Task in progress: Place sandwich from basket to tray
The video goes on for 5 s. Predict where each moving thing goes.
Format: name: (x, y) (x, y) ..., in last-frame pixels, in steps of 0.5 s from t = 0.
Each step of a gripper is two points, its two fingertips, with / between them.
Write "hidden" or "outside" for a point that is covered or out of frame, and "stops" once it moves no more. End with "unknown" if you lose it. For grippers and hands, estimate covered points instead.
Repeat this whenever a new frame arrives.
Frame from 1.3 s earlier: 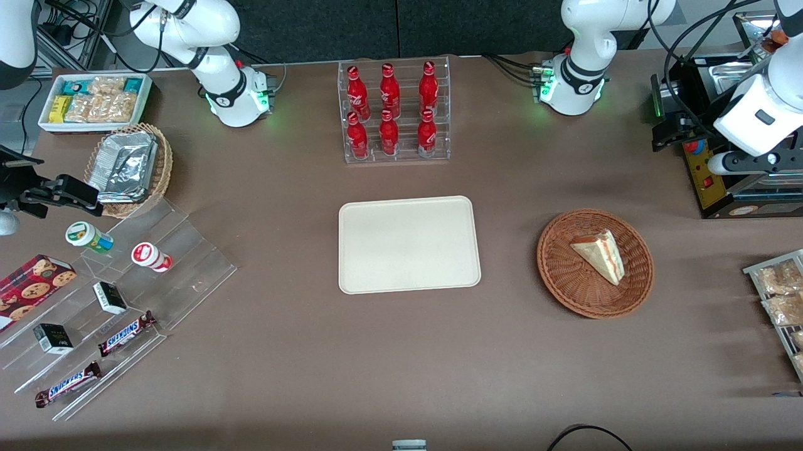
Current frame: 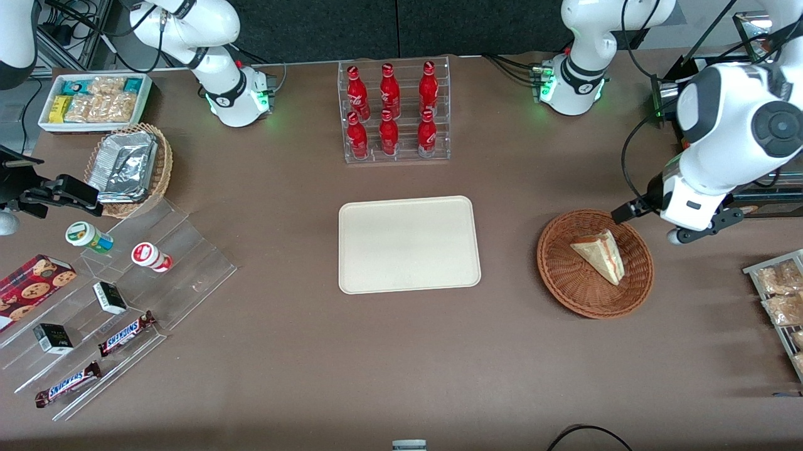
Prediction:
triangular sandwich: (601, 256) (601, 256) (601, 256) (601, 256) (597, 252) (589, 244) (581, 236) (508, 234) (440, 233) (415, 237) (413, 244)
gripper: (617, 221)/(653, 205) (609, 239)/(637, 218) (600, 247)/(627, 226) (594, 255)/(618, 234) (592, 253)/(608, 239) (600, 241)/(608, 235) (577, 219)/(582, 216) (498, 204)/(504, 203) (439, 212)/(445, 212) (414, 219)/(420, 219) (413, 230)/(419, 229)

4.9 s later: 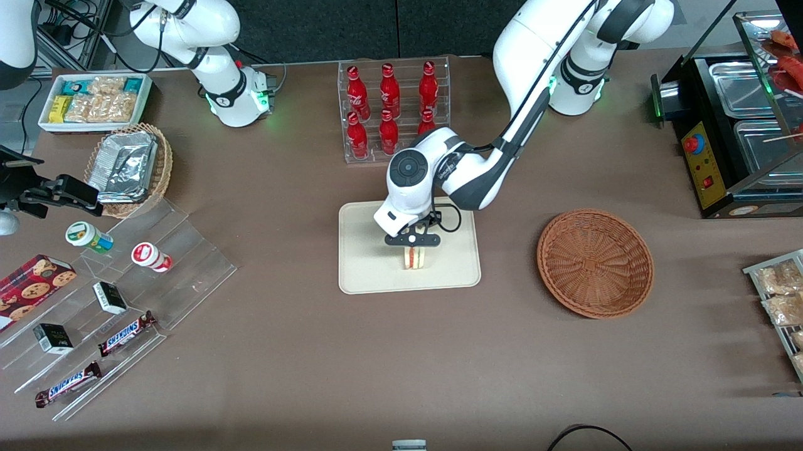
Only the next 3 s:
gripper: (414, 229)/(419, 229) (412, 231)/(421, 231) (396, 234)/(428, 234) (422, 238)/(459, 241) (489, 247)/(529, 248) (554, 254)/(595, 251) (599, 222)/(642, 215)

